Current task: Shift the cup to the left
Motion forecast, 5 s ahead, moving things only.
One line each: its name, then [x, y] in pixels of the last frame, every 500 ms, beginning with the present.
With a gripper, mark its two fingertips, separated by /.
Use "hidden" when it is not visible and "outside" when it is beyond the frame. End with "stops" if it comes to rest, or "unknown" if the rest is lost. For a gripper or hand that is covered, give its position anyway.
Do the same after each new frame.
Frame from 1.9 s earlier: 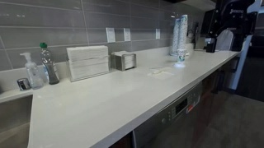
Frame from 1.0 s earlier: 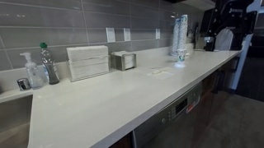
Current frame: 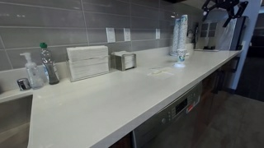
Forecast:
gripper: [223, 28]/[204, 23] [222, 31]/[204, 26] [221, 29]/[204, 24] [213, 30]/[199, 26] [201, 38]/[190, 34] [197, 41]/[187, 37] [197, 41]/[187, 38] [195, 48]/[185, 45] [195, 50]/[185, 47] [191, 52]/[185, 50] [188, 53]/[186, 53]

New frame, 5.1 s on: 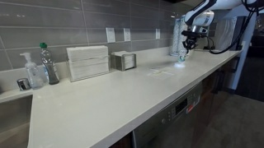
patterned paper cup: [182, 55] [183, 54] [186, 50] [189, 48] [189, 48] [189, 49] [179, 53] [168, 59] [162, 64] [160, 66] [160, 67]
gripper: [187, 53]/[187, 53] [187, 51]/[187, 51] [191, 47]/[191, 47] [196, 44]/[196, 44] [198, 44]/[198, 44] [197, 44]/[197, 44] [182, 48]/[182, 48] [172, 53]/[172, 53] [165, 57]/[165, 58] [162, 60]/[162, 60] [162, 61]/[162, 61]

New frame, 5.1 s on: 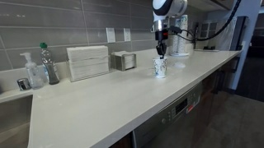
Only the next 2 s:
gripper: [162, 61]/[162, 61] [165, 55]/[164, 56] [172, 42]/[168, 43] [185, 34]/[177, 35] [207, 21]/[196, 22]

